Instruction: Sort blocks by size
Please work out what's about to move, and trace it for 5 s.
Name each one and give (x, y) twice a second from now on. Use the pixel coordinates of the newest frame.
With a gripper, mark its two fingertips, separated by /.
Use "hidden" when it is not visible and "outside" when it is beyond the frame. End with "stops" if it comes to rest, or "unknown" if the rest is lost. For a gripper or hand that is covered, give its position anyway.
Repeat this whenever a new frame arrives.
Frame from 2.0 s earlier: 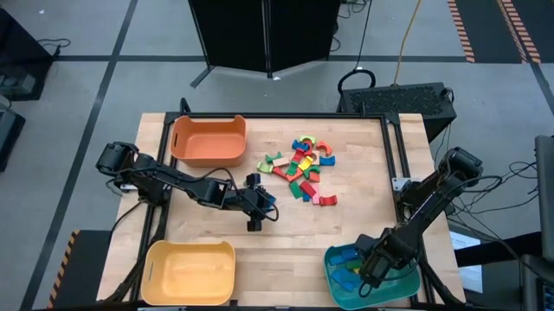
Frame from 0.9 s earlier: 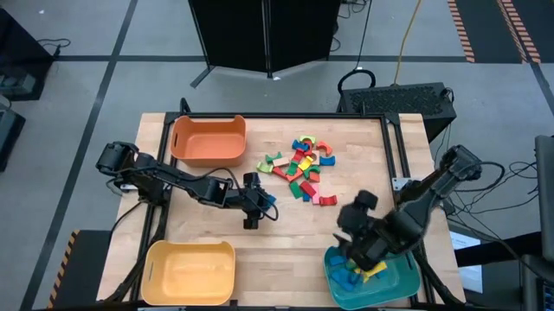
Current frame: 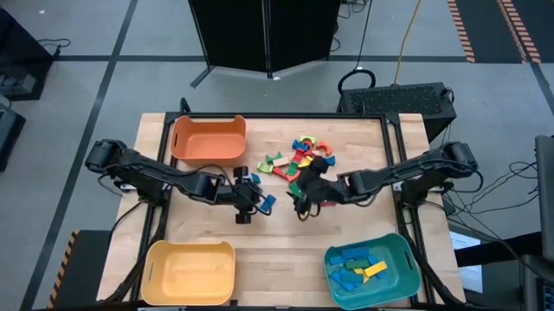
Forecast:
long green block: hidden (254, 187) (252, 186) (252, 186) (252, 186) (252, 186) (253, 185) (265, 187) (282, 188) (305, 197) (332, 219)
robot's left gripper: (260, 188)/(260, 200) (245, 177)/(247, 188) (239, 172)/(242, 183) (238, 168)/(241, 178) (238, 166)/(241, 176) (238, 166)/(241, 176) (238, 167)/(241, 177) (239, 169)/(243, 180) (241, 179)/(245, 190) (245, 189)/(248, 200) (245, 187)/(249, 198)
robot's right gripper: (287, 191)/(297, 169) (265, 190)/(274, 170) (253, 194)/(261, 175) (255, 193)/(265, 176) (255, 197)/(265, 181) (257, 190)/(262, 182) (261, 189)/(264, 185) (271, 193)/(273, 188) (290, 190)/(293, 185) (310, 203)/(313, 197) (342, 225)/(344, 219)

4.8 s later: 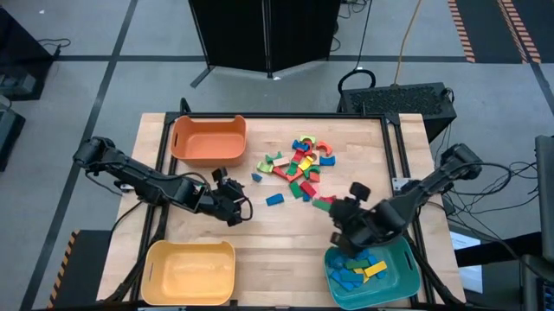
long green block: (323, 206) (346, 239) (364, 268) (360, 262) (358, 255) stops
robot's left gripper: (245, 187)/(248, 198) (246, 187)/(249, 197) (246, 187)/(250, 197) (248, 183)/(252, 193) (249, 173)/(254, 183) (267, 170)/(269, 180) (262, 162)/(264, 172) (257, 170)/(258, 181) (258, 165)/(260, 175) (258, 165)/(260, 175) (273, 169)/(272, 179)
robot's right gripper: (331, 212)/(334, 206) (356, 244)/(357, 238) (370, 272)/(370, 265) (367, 266)/(368, 259) (363, 261)/(366, 252) (354, 269)/(354, 257) (339, 229)/(341, 218) (330, 201)/(335, 191) (323, 167)/(328, 160) (303, 159)/(307, 153) (299, 149)/(303, 142)

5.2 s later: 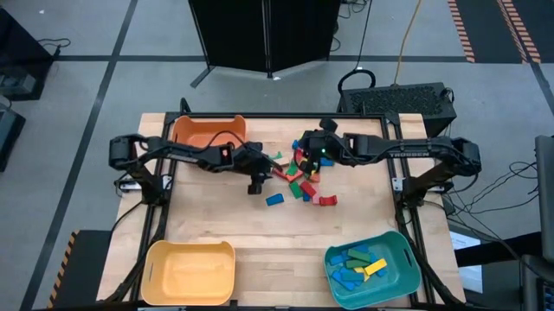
light green arch block: hidden hidden (265, 167) (266, 165) (268, 162) (270, 159) (264, 149) (246, 132) (233, 133) hidden hidden
robot's left gripper: (272, 166)/(272, 176) (273, 159)/(274, 170) (266, 158)/(267, 172) (261, 160)/(262, 174) (261, 163)/(261, 171) (265, 159)/(265, 165) (261, 140)/(263, 147) (235, 127)/(238, 134) (221, 131)/(224, 136) stops
robot's right gripper: (300, 144)/(303, 138) (301, 136)/(304, 130) (302, 138)/(304, 132) (302, 138)/(304, 132) (302, 138)/(304, 132) (302, 138)/(305, 132) (300, 146)/(302, 140) (300, 147)/(302, 140) (303, 151)/(305, 144) (298, 156)/(300, 151) (307, 162)/(310, 157)

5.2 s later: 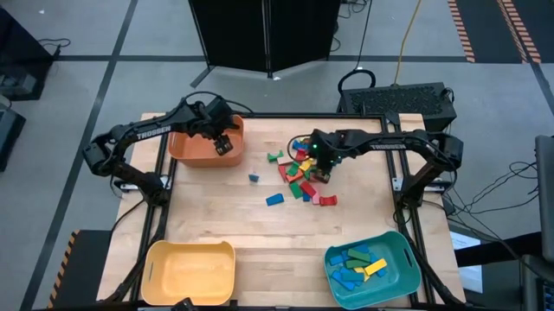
blue arch block: hidden hidden hidden hidden hidden (311, 152) (297, 138) (283, 135) (275, 132) (272, 137) (267, 146)
robot's left gripper: (220, 129)/(226, 140) (220, 129)/(226, 139) (221, 128)/(227, 139) (222, 127)/(228, 138) (222, 127)/(228, 138) (223, 120)/(229, 131) (242, 118)/(246, 130) (257, 126)/(260, 138) (268, 132)/(270, 145) (271, 131)/(272, 143) (273, 140)/(271, 153)
robot's right gripper: (319, 166)/(321, 160) (332, 160)/(337, 155) (333, 160)/(338, 158) (331, 162)/(335, 161) (328, 160)/(330, 160) (321, 148)/(322, 147) (301, 132)/(302, 131) (288, 130)/(288, 129) (282, 128)/(283, 126) (277, 133)/(278, 131) (271, 142)/(272, 140)

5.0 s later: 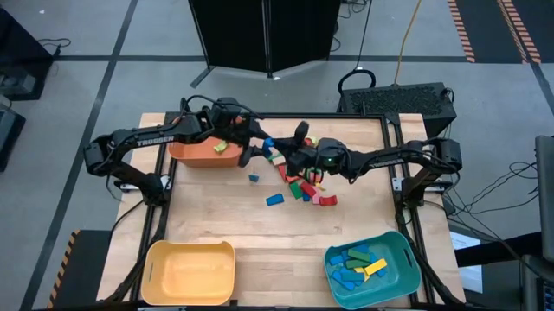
blue arch block: (267, 146) (267, 146) (259, 135) (249, 129) (236, 129) (233, 134) (231, 139) (230, 144) stops
robot's left gripper: (273, 140)/(271, 153) (272, 145)/(271, 154) (267, 136)/(267, 142) (248, 123)/(250, 129) (235, 127)/(237, 132) (231, 136)/(234, 141) (228, 135)/(231, 141) stops
robot's right gripper: (271, 142)/(272, 140) (270, 144)/(270, 142) (277, 132)/(279, 128) (289, 120)/(293, 115) (293, 123)/(298, 117) (299, 128)/(304, 123) (315, 135)/(320, 130) (326, 142)/(330, 137) (326, 147)/(331, 141) (327, 148)/(334, 142) (332, 146)/(337, 137)

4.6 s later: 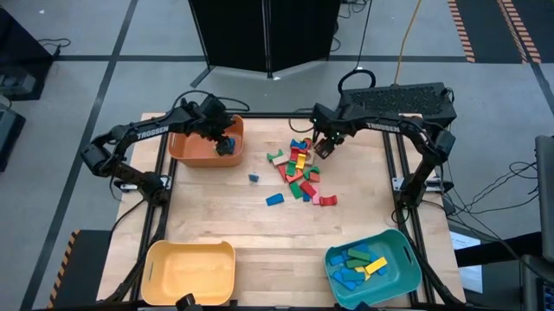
robot's left gripper: (225, 133)/(230, 143) (225, 133)/(230, 143) (225, 133)/(230, 143) (225, 133)/(230, 143) (223, 136)/(229, 146) (225, 135)/(230, 145) (225, 134)/(230, 144) (226, 133)/(231, 143) (227, 128)/(233, 138) (237, 121)/(242, 133) (251, 130)/(253, 144)
robot's right gripper: (327, 147)/(334, 139) (331, 143)/(337, 135) (315, 139)/(322, 133) (309, 146)/(316, 140) (315, 147)/(324, 142) (314, 146)/(324, 145) (311, 154)/(320, 153) (313, 154)/(317, 154) (308, 144)/(313, 143) (283, 127)/(287, 125) (261, 124)/(264, 121)

